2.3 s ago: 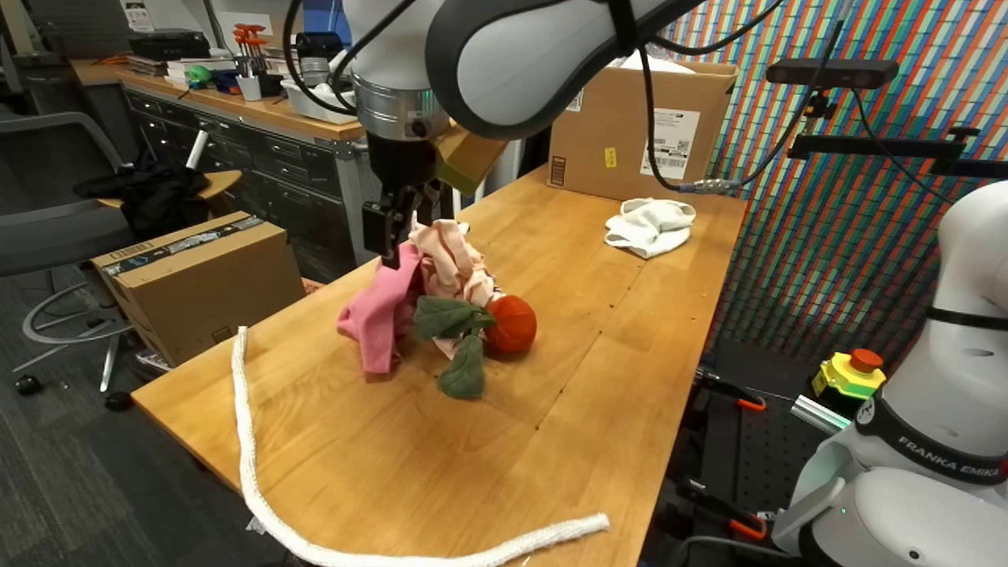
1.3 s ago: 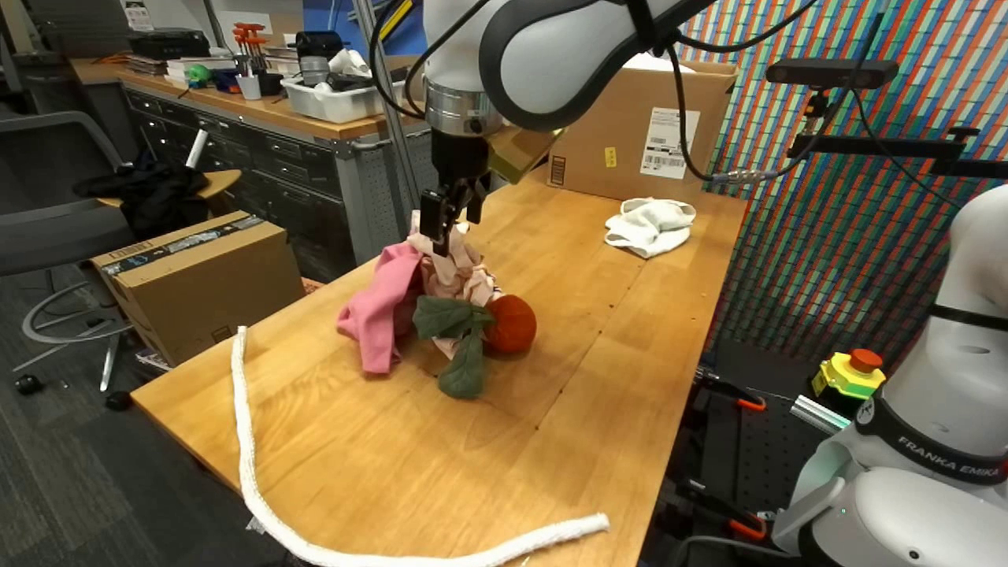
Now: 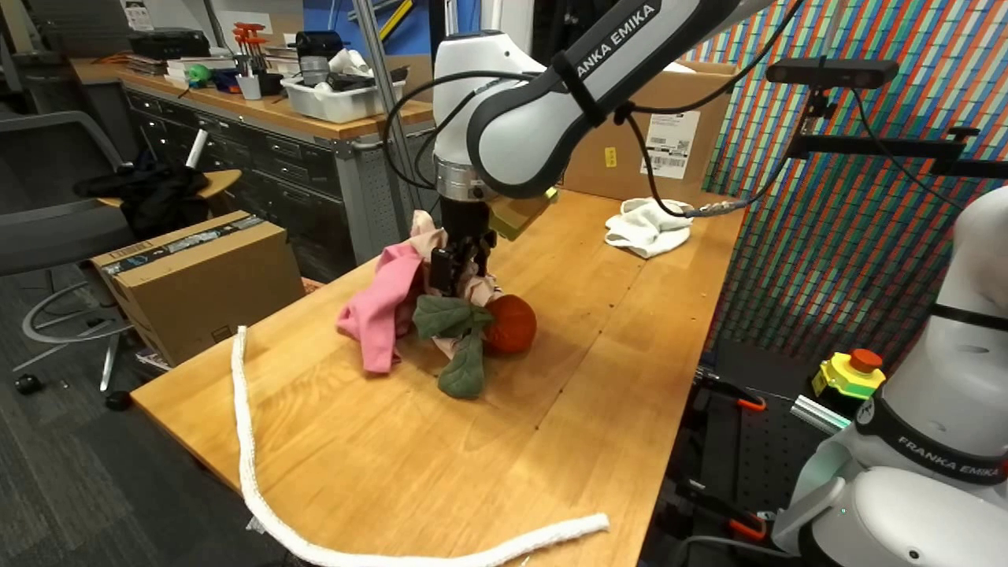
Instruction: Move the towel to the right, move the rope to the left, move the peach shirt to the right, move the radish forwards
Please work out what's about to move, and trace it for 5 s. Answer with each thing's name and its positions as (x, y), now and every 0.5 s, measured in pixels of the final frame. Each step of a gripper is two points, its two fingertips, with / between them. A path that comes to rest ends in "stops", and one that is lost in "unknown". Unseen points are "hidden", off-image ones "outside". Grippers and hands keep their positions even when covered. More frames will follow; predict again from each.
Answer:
peach shirt: (452, 277) (454, 277) (458, 268) (489, 243) (514, 211) (524, 167) (532, 146) (524, 182) (515, 214) stops
gripper: (478, 275)/(451, 303) (477, 279)/(459, 297) (474, 274)/(470, 278) (499, 223)/(495, 226) (523, 182)/(519, 186) (533, 135)/(528, 138) (540, 115)/(535, 117) (535, 118)/(520, 123) (538, 130)/(507, 142) (544, 165)/(519, 177) (564, 210)/(558, 227)

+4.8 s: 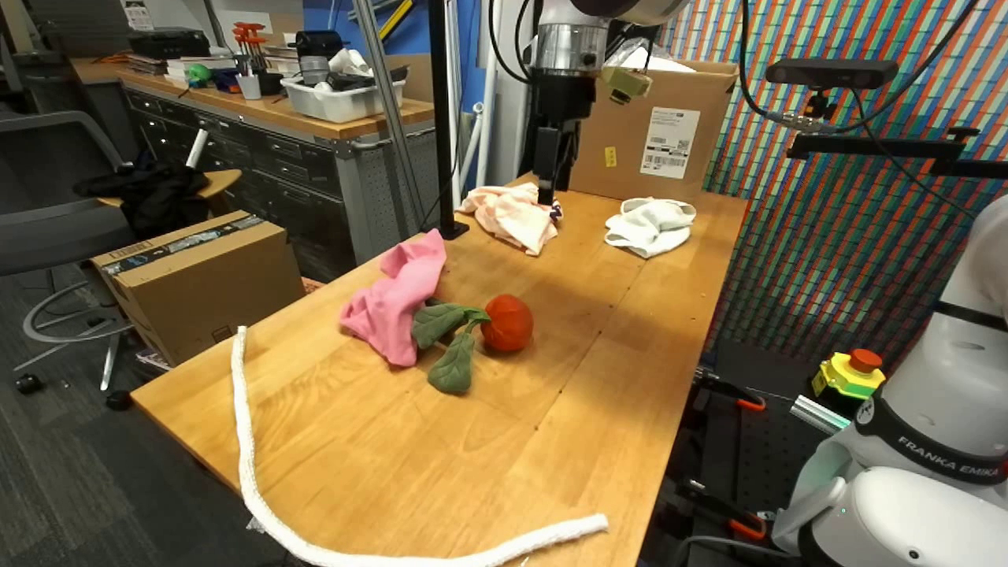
red plush radish with green leaves: (476, 335) (476, 335) (476, 335) (476, 335) (476, 335) (479, 336) (499, 333) (538, 320) (578, 316) (596, 332) (597, 343)
gripper: (561, 190)/(546, 204) (550, 235)/(554, 263) (516, 271)/(525, 309) (505, 286)/(514, 324) (501, 302)/(510, 339) (509, 323)/(513, 341) (531, 328)/(533, 334) (571, 311)/(572, 317) (612, 307)/(613, 312) (629, 317)/(634, 328) (636, 289)/(650, 307)

